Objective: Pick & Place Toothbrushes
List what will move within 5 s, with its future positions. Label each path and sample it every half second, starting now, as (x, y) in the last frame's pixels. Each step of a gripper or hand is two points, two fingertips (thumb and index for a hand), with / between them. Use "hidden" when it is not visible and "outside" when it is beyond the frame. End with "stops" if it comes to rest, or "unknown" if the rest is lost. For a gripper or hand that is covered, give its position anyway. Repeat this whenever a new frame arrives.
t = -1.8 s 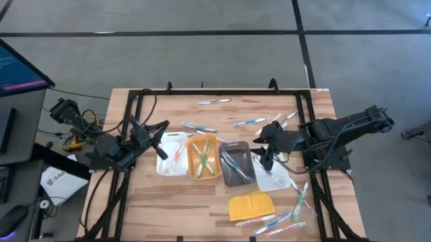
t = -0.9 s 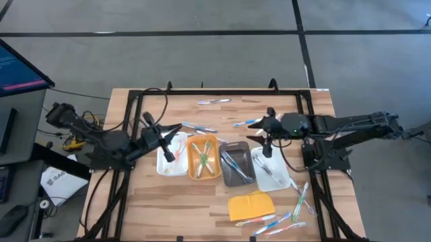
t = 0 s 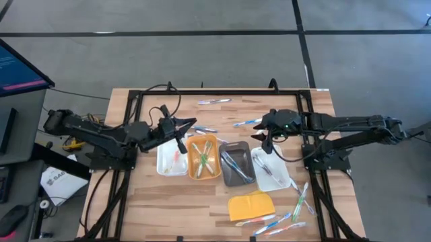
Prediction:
robot's right gripper: (251, 135)/(253, 128) (253, 132)/(256, 125) (248, 128)/(251, 120) (250, 129)/(253, 122) (267, 123)/(271, 119) (278, 113)/(281, 111) (274, 112)/(277, 110) (246, 99)/(249, 97) (222, 97)/(224, 96) (215, 96)/(217, 94) (226, 97)/(227, 95)

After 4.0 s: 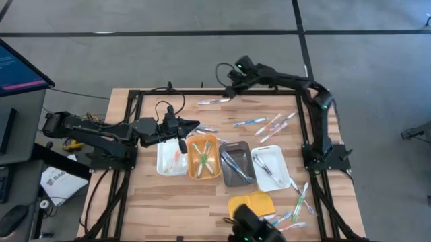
purple wrapped toothbrush: (215, 101) (215, 101) (215, 101) (215, 101) (215, 101) (214, 101) (216, 101) (219, 101) (219, 104) (218, 109) (220, 109)
human hand: outside outside outside (248, 230)/(246, 217) (249, 229)/(248, 216) (246, 233)/(252, 214) (248, 232)/(253, 215) (250, 232)/(253, 219) (251, 236)/(253, 225) (252, 234)/(256, 227) (249, 227)/(256, 223)
robot's right gripper: (222, 97)/(224, 96) (215, 96)/(217, 94) (226, 97)/(227, 95) (224, 99)/(226, 94) (226, 103)/(229, 96) (229, 99)/(232, 94) (232, 102)/(235, 98) (234, 101)/(235, 100) (236, 103)/(236, 103) (239, 107)/(239, 107) (241, 108)/(243, 103)

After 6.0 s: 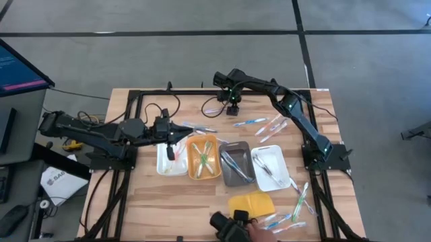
purple wrapped toothbrush: (220, 110) (223, 108) (227, 97) (228, 82) (246, 106) (261, 132) (264, 144) (251, 157) (227, 145) (221, 145) (218, 146)
human hand: (247, 226)/(254, 220) (249, 226)/(256, 222) (254, 231)/(262, 228) outside outside outside outside outside outside outside outside
robot's left gripper: (193, 129)/(193, 130) (193, 129)/(193, 130) (193, 129)/(193, 130) (193, 129)/(193, 130) (193, 131)/(194, 132) (193, 130)/(193, 131) (198, 131)/(198, 131) (217, 141)/(217, 145) (218, 141)/(217, 155) (218, 140)/(217, 152) (218, 140)/(218, 150)
robot's right gripper: (235, 113)/(236, 104) (236, 111)/(237, 107) (243, 99)/(243, 98) (246, 90)/(247, 90) (262, 120)/(262, 119) (282, 147)/(283, 147) (273, 151)/(273, 151) (249, 157)/(249, 156) (229, 146)/(230, 146) (219, 146)/(219, 146) (217, 146)/(217, 146)

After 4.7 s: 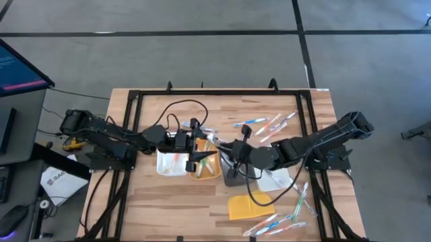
purple wrapped toothbrush: (218, 146) (218, 145) (217, 144) (206, 146) (203, 150) (205, 158) (212, 161) (221, 161) (225, 163) (227, 162) (228, 161)
robot's left gripper: (218, 140)/(217, 152) (218, 141)/(218, 147) (219, 145)/(219, 145) (211, 145)/(211, 146) (206, 145)/(206, 146) (205, 153)/(205, 154) (209, 151)/(209, 151) (216, 147)/(216, 147) (220, 153)/(220, 153) (220, 148)/(220, 148) (221, 149)/(221, 149)
robot's right gripper: (217, 146)/(217, 146) (216, 148)/(217, 146) (215, 152)/(218, 142) (219, 164)/(222, 149) (237, 169)/(237, 155) (242, 158)/(246, 144) (241, 159)/(242, 148) (236, 168)/(233, 160) (234, 166)/(235, 166) (230, 161)/(232, 162) (227, 161)/(227, 162)

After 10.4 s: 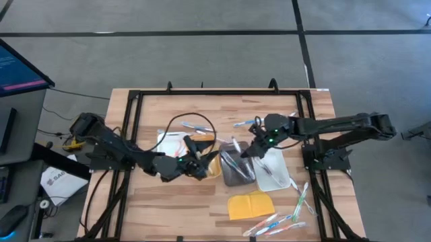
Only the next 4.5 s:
purple wrapped toothbrush: (243, 157) (267, 163) (273, 174) (271, 172) (269, 170) stops
robot's left gripper: (216, 141)/(219, 151) (200, 143)/(204, 155) (199, 145)/(202, 157) (199, 145)/(202, 157) (199, 144)/(202, 157) (199, 144)/(202, 157) (195, 139)/(199, 152) (201, 127)/(205, 141) (206, 122)/(208, 135) (206, 122)/(208, 135)
robot's right gripper: (240, 156)/(241, 156) (265, 161)/(266, 161) (271, 171)/(271, 171) (269, 168)/(269, 168) (266, 170)/(269, 167) (256, 167)/(259, 161) (228, 135)/(228, 126) (235, 130)/(232, 122) (259, 96)/(261, 90) (259, 94)/(260, 88)

